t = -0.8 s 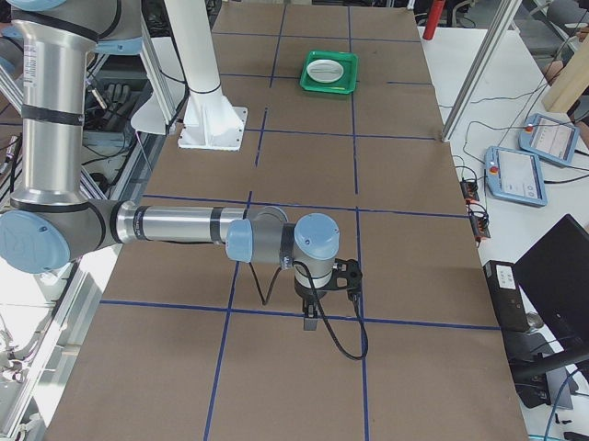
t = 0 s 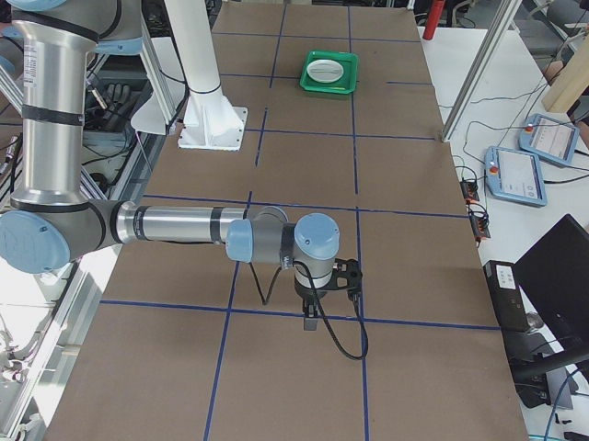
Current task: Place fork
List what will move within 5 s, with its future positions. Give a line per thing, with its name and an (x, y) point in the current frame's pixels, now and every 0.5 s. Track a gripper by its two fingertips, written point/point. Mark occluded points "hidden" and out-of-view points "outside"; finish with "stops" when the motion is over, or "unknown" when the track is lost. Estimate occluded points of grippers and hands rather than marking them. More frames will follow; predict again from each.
pale plastic fork: (324, 71) (324, 71) (324, 71) (324, 71) (324, 71) (324, 71) (324, 71) (324, 71) (323, 68) (324, 64) (325, 59)
robot's left gripper: outside/(334, 4) (337, 23)/(335, 31) (334, 49)/(333, 58) (331, 63)/(330, 73) (329, 68)/(329, 76) (329, 70)/(328, 77) (328, 70)/(328, 77) (328, 72)/(327, 76) (328, 73)/(328, 75) (325, 67)/(325, 68) (328, 62)/(327, 64)

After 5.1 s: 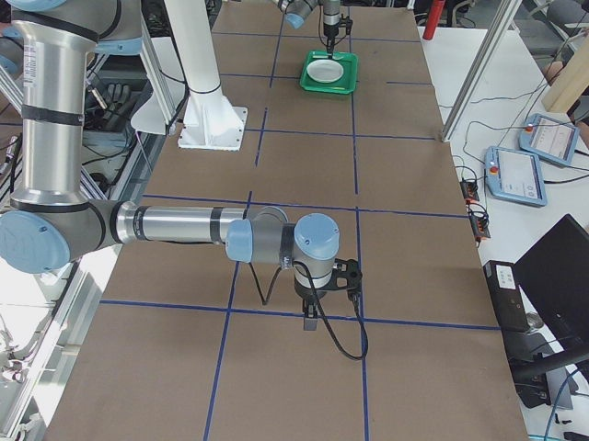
robot's left gripper: (329, 60)/(329, 62) (331, 54)/(331, 56) (332, 55)/(331, 56) (332, 54)/(331, 58) (336, 45)/(333, 55) (350, 14)/(346, 24) outside/(338, 4) outside/(326, 3) stops

